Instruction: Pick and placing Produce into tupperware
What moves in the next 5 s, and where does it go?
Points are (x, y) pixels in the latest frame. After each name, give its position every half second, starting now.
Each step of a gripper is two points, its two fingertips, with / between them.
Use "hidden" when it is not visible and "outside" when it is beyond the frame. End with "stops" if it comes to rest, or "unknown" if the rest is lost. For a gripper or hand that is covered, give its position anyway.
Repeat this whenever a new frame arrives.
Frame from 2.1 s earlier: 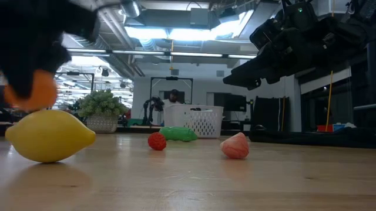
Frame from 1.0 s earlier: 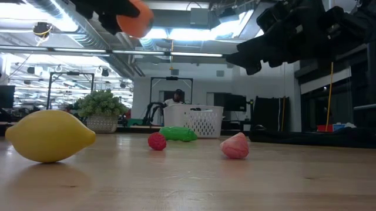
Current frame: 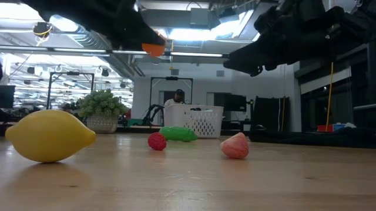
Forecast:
orange fruit: (153, 43) (167, 69) (169, 73) (184, 76) (187, 76) (185, 75) (188, 90) (189, 106) (189, 113) (189, 117) (189, 117)
robot's left gripper: (157, 47)/(163, 43) (168, 71)/(176, 69) (170, 75)/(178, 73) (184, 77)/(192, 76) (187, 78)/(193, 78) (183, 80)/(187, 78) (187, 92)/(191, 91) (188, 111)/(193, 112) (189, 112)/(194, 113) (195, 86)/(199, 85) (179, 59)/(182, 55)
robot's right gripper: (228, 58)/(223, 65) (224, 67)/(224, 72) (224, 68)/(224, 73) (224, 70)/(225, 74) (230, 85)/(230, 88) stops

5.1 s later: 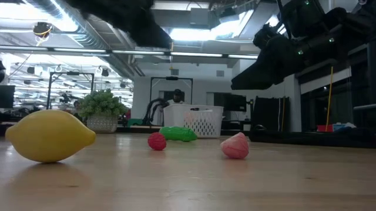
pink toy fruit: (235, 146) (235, 146) (235, 146) (235, 146) (235, 146) (235, 146) (235, 146) (234, 146) (231, 146) (225, 115) (220, 50)
robot's left gripper: (171, 48)/(172, 43) (133, 30)/(121, 19) (108, 30)/(80, 15) (96, 38)/(62, 18) (96, 38)/(62, 18) (96, 38)/(62, 18) (96, 39)/(62, 20) stops
robot's right gripper: (232, 84)/(231, 88) (235, 79)/(231, 85) (253, 83)/(242, 89) (284, 49)/(264, 62) (272, 93)/(253, 98) (255, 158)/(238, 151) (248, 160)/(233, 153) (242, 155)/(230, 150) (235, 162)/(228, 158) (212, 128)/(209, 129) (211, 44)/(209, 49)

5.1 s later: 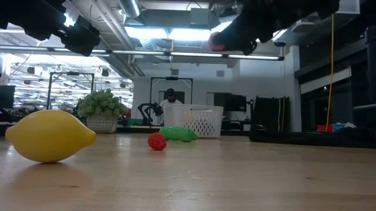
pink toy fruit: (219, 42) (224, 52) (229, 62) (229, 71) (209, 78) (194, 86) (198, 85) (194, 93) (189, 101) hidden hidden
robot's left gripper: (97, 41)/(64, 22) (102, 44)/(72, 29) stops
robot's right gripper: (214, 45)/(213, 50) (222, 57)/(221, 61) (222, 65)/(224, 68) (223, 72)/(226, 74) (201, 81)/(204, 83) (189, 88)/(191, 89) (195, 89)/(197, 90) (197, 85)/(198, 86) (188, 108)/(189, 109) (185, 110)/(186, 112) (185, 111)/(187, 113)

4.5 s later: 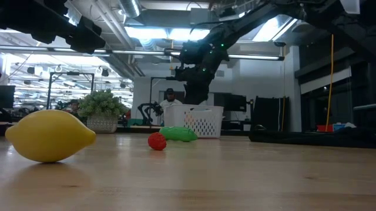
robot's left gripper: (103, 44)/(72, 31) (103, 44)/(72, 31) (112, 43)/(90, 33) (120, 35)/(104, 21) (115, 32)/(95, 14) (121, 46)/(103, 27) (98, 54)/(72, 32) (65, 84)/(30, 67) (56, 96)/(14, 83) (71, 96)/(40, 89) (62, 129)/(27, 139)
robot's right gripper: (185, 110)/(186, 112) (185, 111)/(187, 113) (191, 97)/(193, 101) (190, 62)/(189, 69) (208, 37)/(203, 48) (243, 35)/(228, 48) stops

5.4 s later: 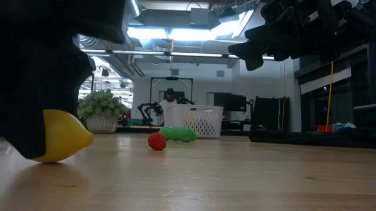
yellow lemon: (49, 136) (54, 135) (59, 135) (77, 93) (117, 4) (124, 32) (133, 51) (145, 56) (158, 57) (173, 64) (182, 77)
robot's left gripper: (68, 136)/(37, 149) (69, 140)/(39, 154) (70, 140)/(46, 151) (82, 107)/(61, 110) (123, 9)/outside (130, 46)/(125, 39) (142, 59)/(138, 49) (153, 64)/(150, 56) (164, 68)/(165, 62) (177, 69)/(181, 65) (183, 76)/(188, 73)
robot's right gripper: (245, 37)/(229, 50) (245, 37)/(229, 50) (245, 37)/(229, 50) (245, 37)/(229, 51) (245, 38)/(229, 51) (245, 37)/(229, 50) (239, 42)/(227, 54) (226, 63)/(224, 69) stops

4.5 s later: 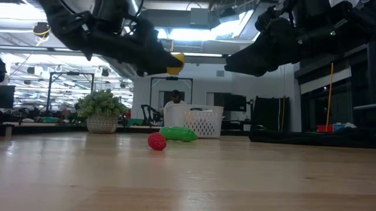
yellow lemon: (173, 64) (182, 77) (184, 81) (182, 87) (181, 91) hidden hidden hidden hidden hidden hidden
robot's left gripper: (177, 69)/(181, 65) (183, 76)/(188, 73) (185, 84)/(189, 83) (179, 89)/(182, 88) (178, 105)/(181, 105) (176, 117)/(179, 119) (176, 116)/(178, 118) (183, 96)/(184, 93) (177, 50)/(175, 44) (151, 50)/(142, 41) (138, 55)/(122, 46)
robot's right gripper: (226, 63)/(224, 69) (226, 65)/(225, 70) (228, 71)/(226, 76) (229, 73)/(227, 78) (229, 75)/(228, 79) (230, 76)/(228, 80) (230, 76)/(228, 80) (231, 78)/(229, 83) (235, 77)/(230, 80) (235, 62)/(228, 67) (213, 95)/(209, 97)

